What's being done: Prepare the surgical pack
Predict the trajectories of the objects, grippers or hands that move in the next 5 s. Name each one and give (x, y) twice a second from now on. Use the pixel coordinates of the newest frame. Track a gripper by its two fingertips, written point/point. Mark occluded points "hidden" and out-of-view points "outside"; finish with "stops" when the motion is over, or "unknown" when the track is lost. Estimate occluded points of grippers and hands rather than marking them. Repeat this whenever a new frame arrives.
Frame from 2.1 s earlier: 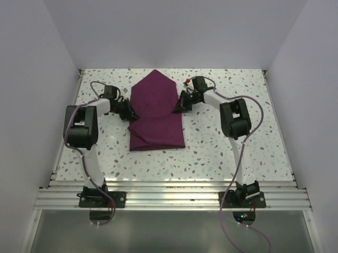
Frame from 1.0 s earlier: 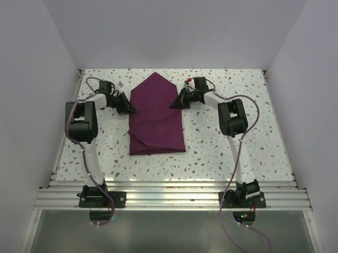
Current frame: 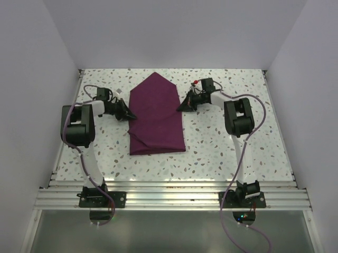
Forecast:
robot's left gripper: (135, 118)/(135, 118) (133, 114)/(133, 114) (130, 114)/(130, 114) (123, 96)/(129, 92) (130, 90)/(136, 86) (137, 89)/(137, 89) (133, 80)/(133, 80) (133, 92)/(134, 91) (131, 87)/(139, 83) (137, 91)/(144, 88) (139, 92)/(141, 91)
robot's right gripper: (177, 110)/(177, 110) (168, 108)/(168, 108) (181, 110)/(181, 110) (176, 88)/(182, 92) (170, 87)/(175, 90) (170, 90)/(170, 90) (172, 92)/(172, 92) (172, 94)/(173, 94) (174, 96)/(180, 100) (176, 91)/(183, 97) (177, 89)/(182, 94)

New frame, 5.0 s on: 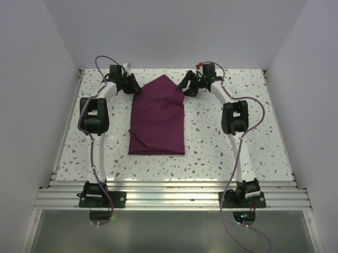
purple surgical drape: (157, 119) (157, 119) (156, 119) (155, 119) (154, 127) (155, 135) (156, 138) stops
robot's left gripper: (139, 92)/(142, 91) (138, 92)/(138, 92) (134, 87)/(134, 87) (132, 91)/(132, 91) (127, 103)/(127, 103) (129, 127)/(129, 127) (124, 136)/(133, 132) (123, 126)/(133, 122) (124, 128)/(133, 124) (123, 127)/(132, 123) (118, 121)/(128, 116)
robot's right gripper: (176, 89)/(183, 95) (179, 93)/(179, 93) (174, 89)/(174, 89) (173, 89)/(173, 90) (175, 108)/(175, 108) (179, 123)/(180, 124) (179, 133)/(185, 135) (163, 108)/(171, 109) (153, 117)/(161, 116) (151, 116)/(151, 116) (160, 153)/(162, 152)

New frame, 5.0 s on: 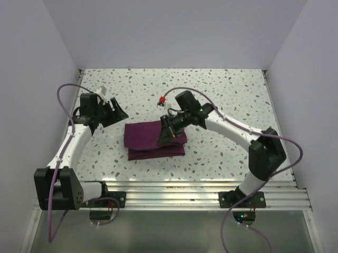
purple surgical drape: (155, 140) (156, 142) (157, 143) (157, 143) (158, 143) (156, 141) (152, 137) (151, 135) (149, 135) (149, 134) (151, 132)
robot's left gripper: (118, 120)/(127, 116) (125, 124)/(128, 123) (131, 146)/(131, 146) (123, 139)/(128, 136) (127, 133)/(138, 131) (131, 128)/(146, 130) (143, 136)/(157, 144) (140, 140)/(152, 149) (143, 142)/(149, 146) (146, 144)/(147, 144) (151, 141)/(152, 141)
robot's right gripper: (158, 144)/(159, 144) (168, 139)/(175, 139) (177, 142)/(179, 142) (189, 135)/(191, 136) (192, 160)/(193, 161) (181, 151)/(182, 152) (187, 125)/(192, 130) (191, 137)/(197, 141) (191, 138)/(197, 142) (184, 142)/(190, 146) (171, 136)/(173, 138)

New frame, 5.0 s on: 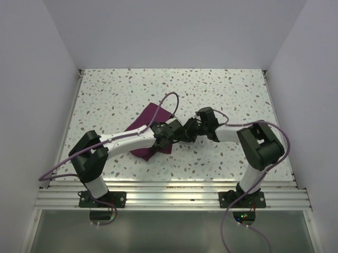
robot's left gripper: (151, 141)/(152, 141) (154, 140)/(154, 141) (152, 142)/(153, 143) (154, 136)/(155, 137) (157, 138)/(157, 138) (157, 139)/(158, 139) (157, 141)/(157, 141) (158, 141)/(158, 142) (158, 145)/(158, 145) (157, 148)/(160, 151) (156, 149)/(163, 154)
robot's right gripper: (173, 136)/(174, 138) (156, 134)/(156, 134) (155, 133)/(155, 134) (165, 136)/(166, 137) (159, 140)/(160, 141) (151, 139)/(151, 139) (173, 131)/(174, 131) (166, 129)/(167, 129) (163, 124)/(164, 125) (175, 122)/(180, 127) (163, 120)/(169, 127)

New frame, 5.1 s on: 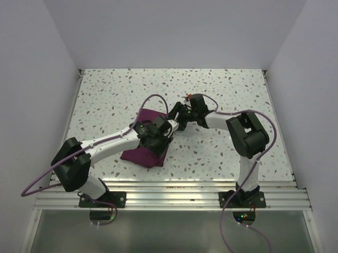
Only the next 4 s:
purple surgical drape: (149, 139) (153, 139) (161, 137) (162, 137) (163, 136) (159, 123) (161, 115) stops
robot's left gripper: (157, 150)/(163, 154) (162, 157)/(163, 157) (164, 155)/(171, 160) (174, 156)/(174, 156) (166, 163)/(166, 163) (160, 143)/(160, 143) (149, 137)/(149, 137) (144, 139)/(145, 139) (145, 131)/(149, 131)
robot's right gripper: (162, 121)/(168, 127) (170, 126)/(170, 127) (182, 130)/(187, 136) (183, 123)/(185, 124) (183, 132)/(183, 132) (181, 125)/(181, 125) (180, 125)/(180, 125) (180, 124)/(180, 124) (180, 128)/(189, 132)

